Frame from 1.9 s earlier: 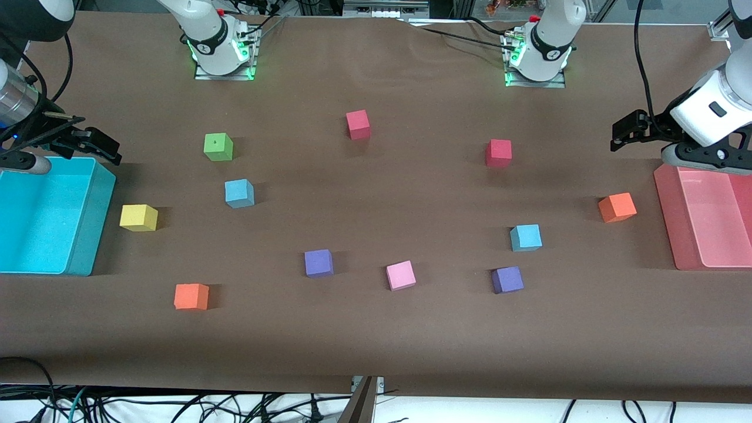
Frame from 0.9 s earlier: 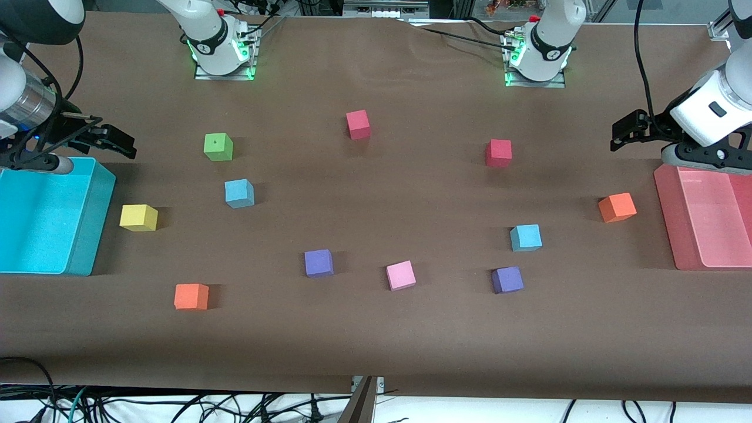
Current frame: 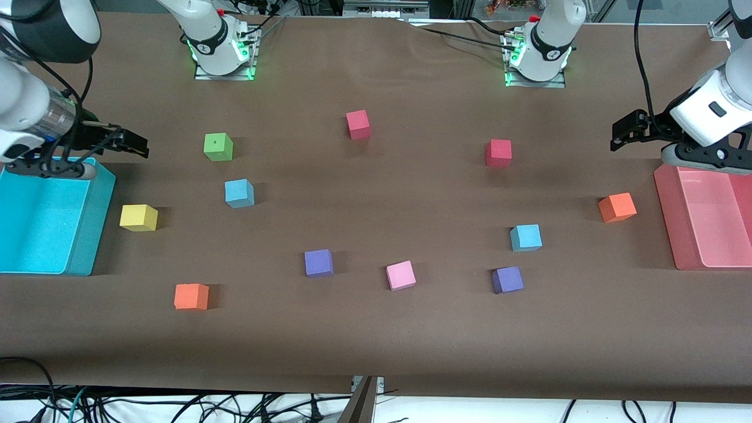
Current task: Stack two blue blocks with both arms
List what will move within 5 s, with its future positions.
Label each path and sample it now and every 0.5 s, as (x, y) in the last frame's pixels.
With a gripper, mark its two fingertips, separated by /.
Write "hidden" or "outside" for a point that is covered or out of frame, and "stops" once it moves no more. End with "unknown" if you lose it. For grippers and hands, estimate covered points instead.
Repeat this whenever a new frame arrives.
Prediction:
light blue block: (240, 193) (240, 193) (240, 193) (240, 193) (240, 193) (241, 194) (238, 195) (240, 193) (318, 203) (373, 206) (376, 210)
robot's left gripper: (613, 147)/(659, 154) (613, 147)/(659, 154) (612, 147)/(659, 154) (612, 146)/(659, 153) (612, 146)/(659, 153) (612, 146)/(659, 153) (612, 146)/(659, 152) (612, 146)/(659, 152) (612, 146)/(658, 152) (610, 148)/(657, 153) (594, 176)/(636, 180)
robot's right gripper: (102, 149)/(143, 152) (135, 157)/(174, 153) (178, 177)/(214, 171) (210, 196)/(241, 189) (219, 198)/(248, 191) (228, 198)/(251, 192) (226, 200)/(245, 196) (217, 195)/(238, 192) (311, 196)/(332, 196) (361, 203)/(381, 204) (367, 210)/(386, 212)

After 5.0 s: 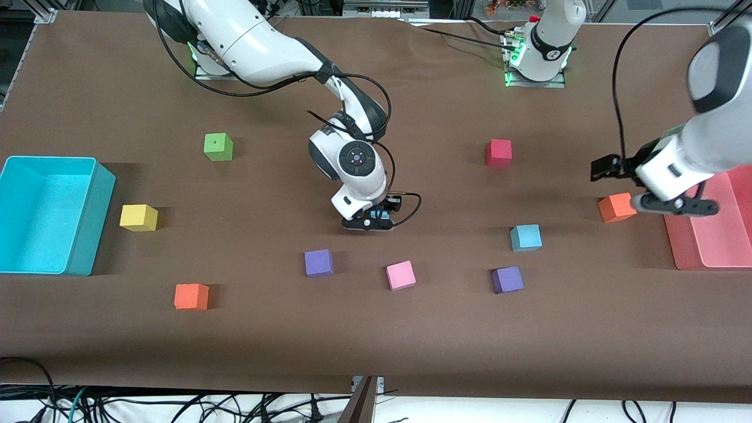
light blue block: (525, 237) (525, 237) (525, 237) (524, 238) (522, 239) (520, 240) (496, 226) (457, 214) (410, 202) (381, 196) (380, 197)
robot's left gripper: (592, 177)/(634, 181) (536, 206)/(571, 209) (508, 221)/(540, 222) (506, 226)/(537, 226) (510, 230)/(529, 230) (512, 233)/(529, 234) (502, 220)/(520, 221) (432, 191)/(451, 193) (382, 175)/(401, 176) (372, 187)/(390, 188) (367, 188)/(385, 189)
robot's right gripper: (367, 210)/(386, 212) (364, 213)/(387, 213) (357, 215)/(388, 216) (342, 204)/(378, 200) (341, 194)/(372, 178) (334, 202)/(359, 183) (343, 203)/(363, 180) (352, 208)/(368, 183) (353, 214)/(368, 188) stops

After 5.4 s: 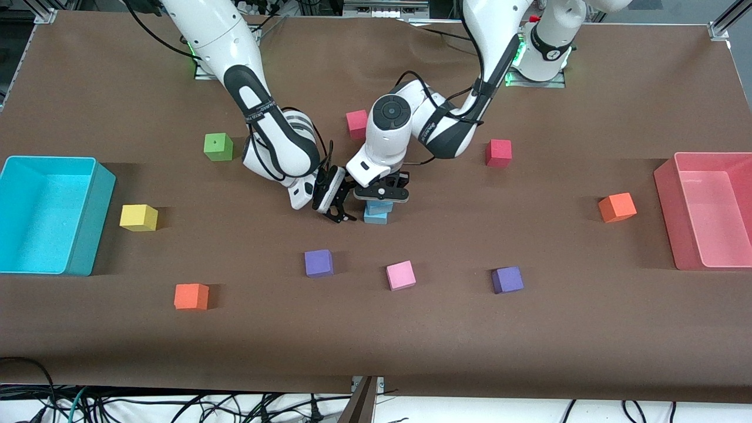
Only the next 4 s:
robot's left gripper: (368, 188)/(386, 190) (368, 189)/(386, 190) (360, 188)/(392, 190) (362, 190)/(395, 191) (407, 186)/(444, 182) (504, 168)/(545, 164) (607, 149)/(653, 150) (608, 146)/(654, 148) (611, 145)/(657, 146)
robot's right gripper: (355, 217)/(368, 190) (354, 218)/(368, 191) (354, 218)/(368, 191) (352, 219)/(365, 192) (340, 198)/(356, 173) (322, 183)/(338, 160) (274, 177)/(296, 157) (185, 185)/(216, 171) (95, 174)/(136, 166)

